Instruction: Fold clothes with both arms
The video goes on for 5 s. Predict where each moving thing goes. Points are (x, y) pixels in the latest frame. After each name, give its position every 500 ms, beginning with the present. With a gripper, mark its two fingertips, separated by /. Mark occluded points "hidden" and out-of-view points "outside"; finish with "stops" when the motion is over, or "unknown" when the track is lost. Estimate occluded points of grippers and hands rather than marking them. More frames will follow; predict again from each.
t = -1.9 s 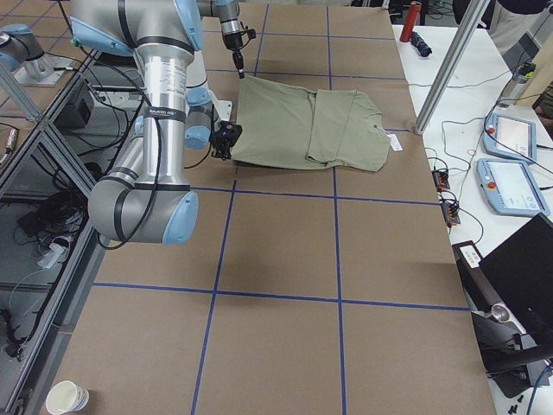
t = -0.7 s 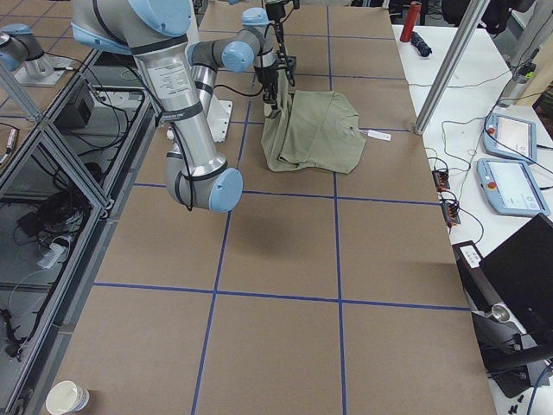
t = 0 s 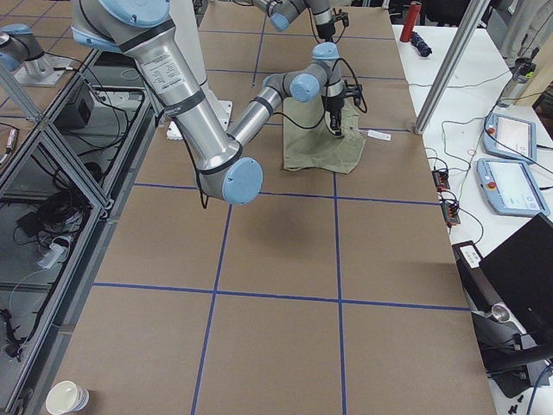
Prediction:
olive green shirt: (321, 132) (322, 131) (323, 130) (323, 130) (323, 130) (323, 130) (323, 130) (323, 130) (323, 130) (331, 119) (339, 108)
robot's left gripper: (334, 64)/(334, 64) (343, 81)/(343, 82) (343, 84)/(342, 84) (339, 77)/(338, 82) (311, 76)/(309, 82) (295, 83)/(294, 87) (292, 89)/(291, 92) (288, 94)/(287, 95) (287, 93)/(287, 93) (314, 79)/(314, 80) (357, 72)/(357, 72)
robot's right gripper: (338, 134)/(338, 135) (355, 156)/(355, 156) (355, 160)/(355, 160) (356, 153)/(356, 162) (359, 148)/(361, 164) stops

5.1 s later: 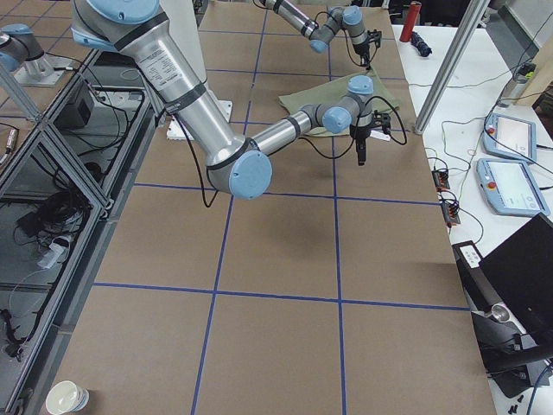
olive green shirt: (341, 105) (343, 105) (346, 104) (347, 104) (347, 104) (347, 104) (347, 104) (347, 104) (347, 104) (331, 111) (314, 118)
robot's left gripper: (367, 70)/(367, 71) (380, 62)/(378, 68) (373, 55)/(369, 63) stops
robot's right gripper: (359, 149)/(361, 165) (357, 136)/(358, 152) (345, 117)/(340, 130) (330, 123)/(324, 132) (327, 128)/(322, 136) (325, 129)/(321, 136) (324, 130)/(321, 135) (323, 131)/(322, 132) (321, 126)/(321, 126) (293, 121)/(293, 121) (267, 124)/(267, 124)

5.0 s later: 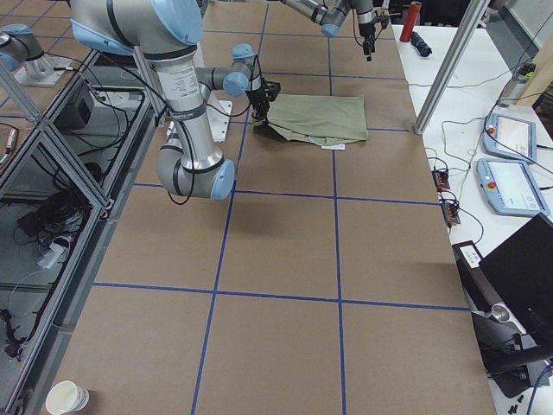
olive green shirt: (314, 118) (312, 119) (309, 120) (308, 120) (308, 120) (308, 120) (306, 121) stops
robot's right gripper: (267, 124)/(267, 124) (270, 124)/(268, 131) (272, 115)/(273, 127) (262, 123)/(266, 132) (257, 126)/(262, 133) (257, 130)/(259, 134) (257, 130)/(257, 130) (249, 138)/(249, 138) (247, 136)/(248, 141) (269, 128)/(272, 139) (273, 130)/(277, 142)

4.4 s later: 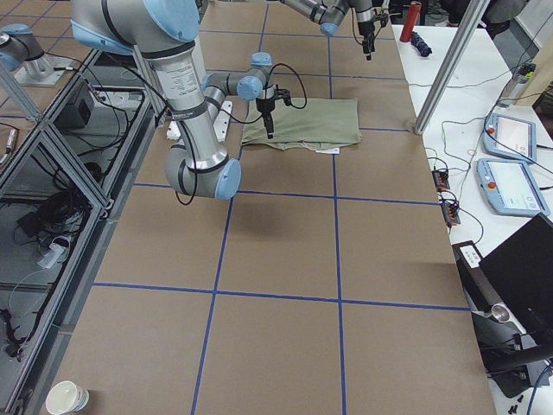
robot's right gripper: (267, 127)/(270, 139) (273, 130)/(278, 142) (271, 136)/(275, 148) (274, 147)/(277, 158) (279, 155)/(282, 166) (291, 138)/(294, 151) (302, 135)/(307, 145) (306, 137)/(312, 147) (308, 143)/(314, 153) (318, 153)/(325, 163) (330, 164)/(337, 173)

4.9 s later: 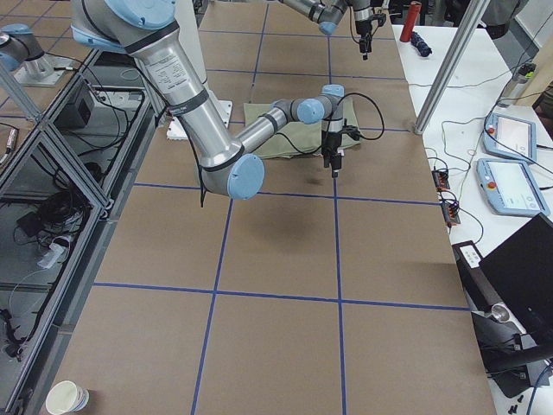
robot's left gripper: (368, 54)/(364, 61) (368, 54)/(364, 61) (368, 54)/(364, 61) (367, 54)/(363, 61) (366, 55)/(362, 61) (366, 54)/(362, 61) (359, 54)/(357, 59) (314, 64)/(314, 65) (273, 81)/(276, 81) (256, 92)/(260, 93) (247, 99)/(251, 100)
robot's right gripper: (326, 168)/(334, 177) (337, 144)/(344, 155) (337, 131)/(343, 142) (335, 138)/(342, 147) (337, 144)/(345, 153) (350, 165)/(361, 174) (355, 158)/(363, 172) (337, 148)/(336, 167) (306, 134)/(299, 154) (291, 130)/(283, 150) (289, 130)/(281, 150)

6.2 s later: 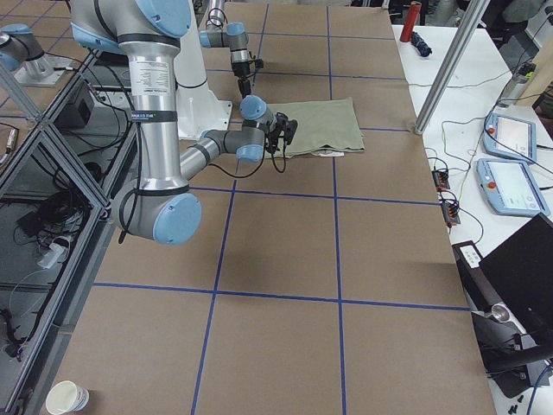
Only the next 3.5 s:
robot's right gripper: (286, 130)/(279, 149) (286, 129)/(279, 149) (286, 129)/(279, 149) (286, 129)/(279, 149) (286, 129)/(279, 148) (286, 128)/(279, 148) (285, 129)/(276, 148) (273, 129)/(260, 145)

